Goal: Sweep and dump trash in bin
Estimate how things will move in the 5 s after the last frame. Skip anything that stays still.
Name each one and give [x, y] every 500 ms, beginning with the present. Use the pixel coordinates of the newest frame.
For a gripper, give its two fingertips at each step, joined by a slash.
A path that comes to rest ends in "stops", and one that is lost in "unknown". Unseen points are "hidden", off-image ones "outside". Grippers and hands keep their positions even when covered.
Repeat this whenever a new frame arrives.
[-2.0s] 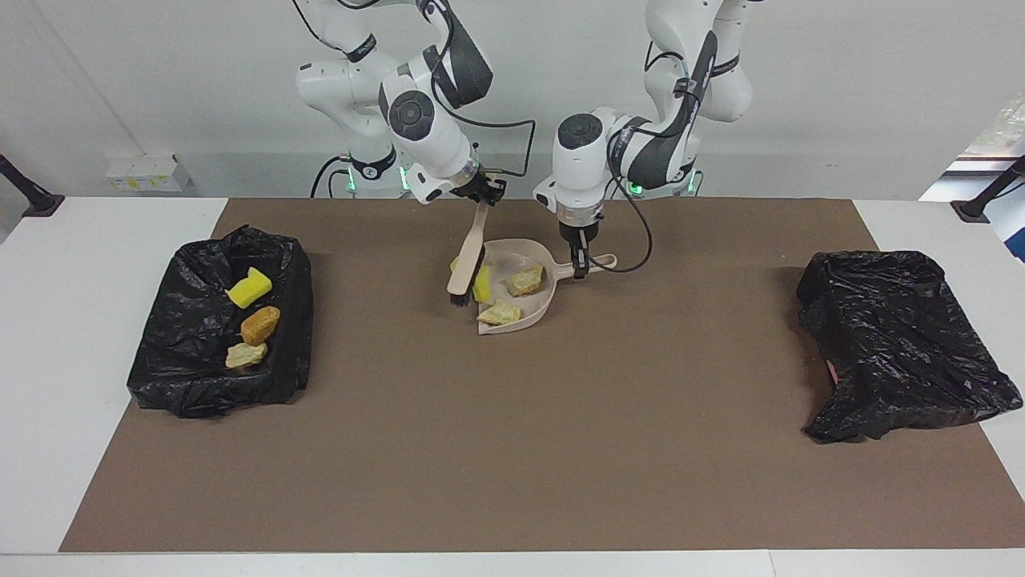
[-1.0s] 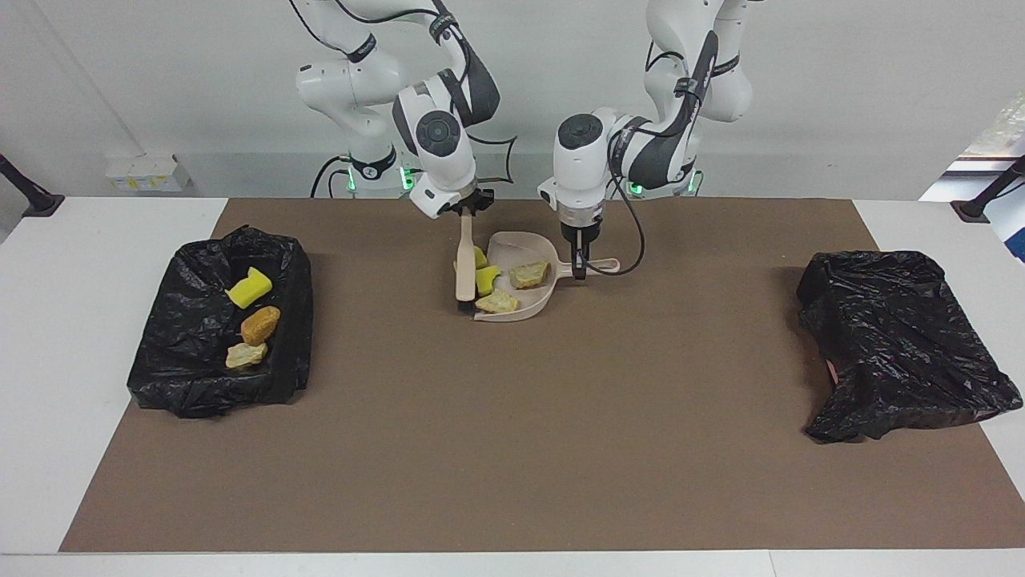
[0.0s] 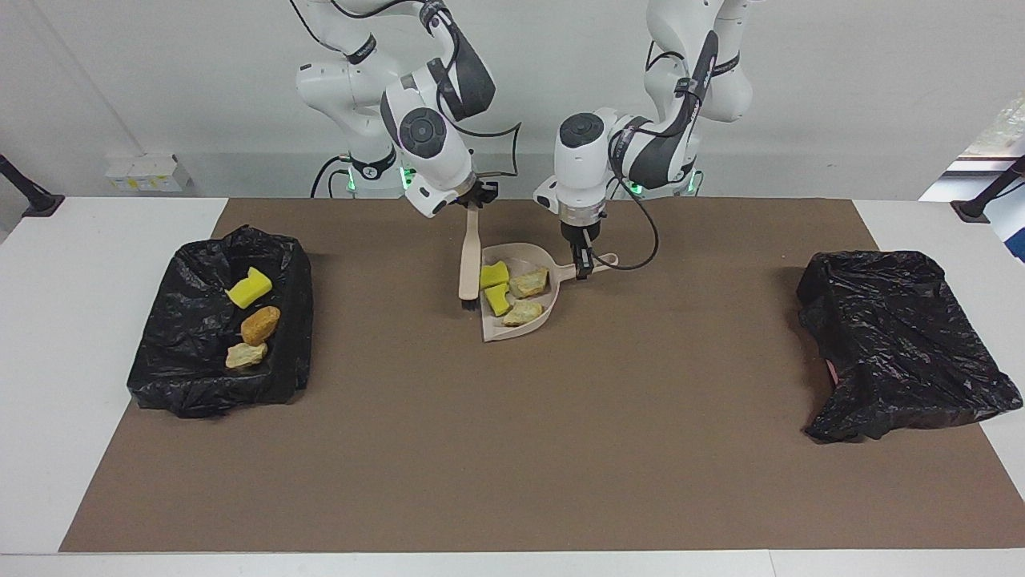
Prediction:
beige hand brush: [469, 258] [456, 256] [441, 260] [477, 243] [500, 237] stops
beige dustpan: [524, 288] [525, 295] [535, 308] [574, 343] [657, 350] [739, 335] [805, 317] [909, 293] [941, 304] [969, 308] [976, 297]
yellow sponge piece: [493, 274] [493, 282] [503, 295] [542, 328] [625, 331] [707, 314] [771, 297] [867, 275] [881, 293] [890, 304] [893, 307]
yellow sponge piece: [498, 298] [500, 306] [514, 319] [559, 357] [643, 366] [723, 352] [785, 333] [880, 309] [896, 326] [897, 340] [886, 345]
pale bread chunk: [528, 282] [532, 287] [543, 298] [582, 330] [666, 337] [749, 326] [814, 310] [913, 288] [930, 300] [926, 313] [907, 326]
pale bread chunk: [522, 313] [527, 319] [543, 332] [591, 368] [677, 380] [757, 369] [820, 350] [918, 326] [939, 341] [942, 353] [931, 360]
robot's left gripper: [577, 268]/[580, 279] [585, 275]/[589, 286] [601, 291]/[607, 301] [651, 319]/[660, 331] [740, 318]/[750, 331] [829, 302]/[839, 317] [923, 278]/[932, 292] [1013, 268]/[1023, 282] outside outside outside
robot's right gripper: [468, 205]/[479, 205] [438, 210]/[449, 209] [444, 212]/[455, 212] [482, 196]/[492, 195] [499, 204]/[509, 204] [501, 203]/[511, 204] [497, 205]/[510, 204] [475, 210]/[514, 212] [417, 191]/[463, 194] [335, 167]/[389, 177] [298, 167]/[355, 180]

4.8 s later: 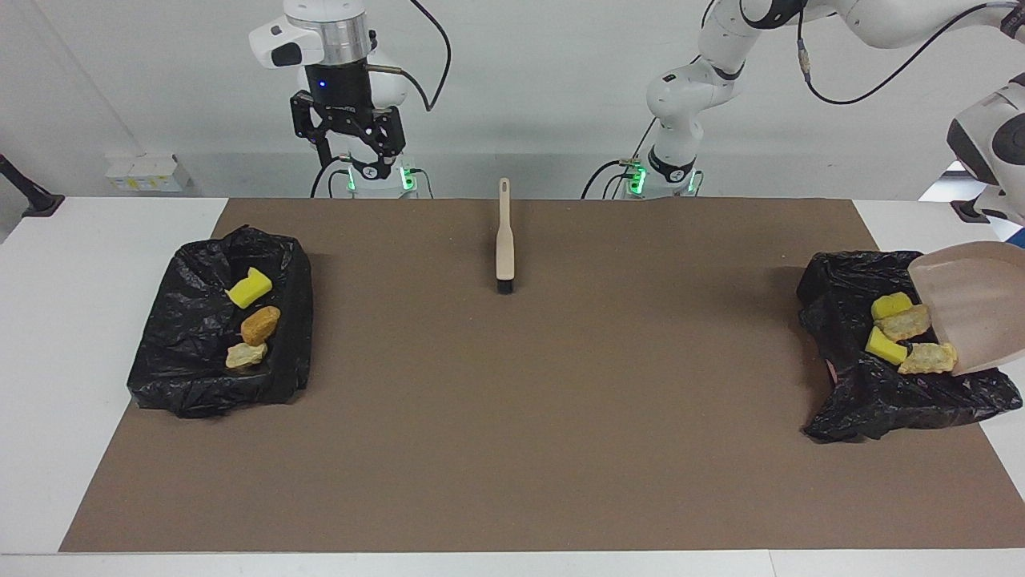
beige dustpan: [980, 305] [969, 285] [935, 293] [837, 327] [742, 347] [650, 364] [583, 397] [558, 405] [533, 412] stops
robot's left gripper: outside outside [968, 246]/[986, 257] [847, 258]/[866, 265] [742, 268]/[760, 270] [620, 293]/[636, 293] [553, 330]/[569, 329] [519, 345]/[535, 345] [537, 353]/[583, 349] [633, 355]/[682, 351] [737, 318]/[790, 320]
robot's right gripper: [302, 162]/[359, 176] [298, 169]/[355, 183] [295, 169]/[351, 183] [284, 171]/[339, 185] [262, 173]/[318, 187] [260, 174]/[318, 185] [265, 189]/[325, 195] stops

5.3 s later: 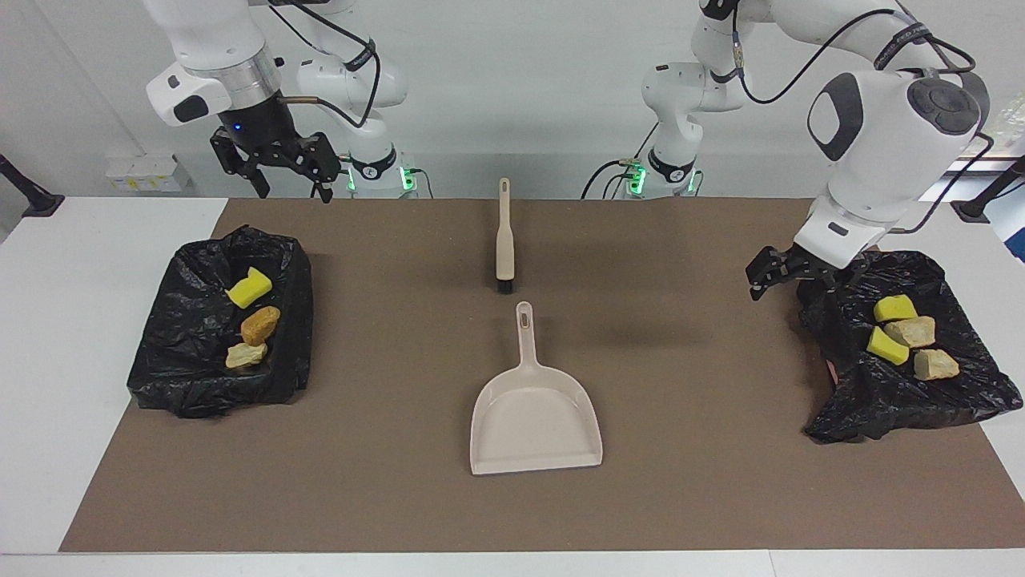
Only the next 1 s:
robot's left gripper: [757, 295]/[812, 297] [764, 254]/[820, 254] [770, 233]/[826, 234]

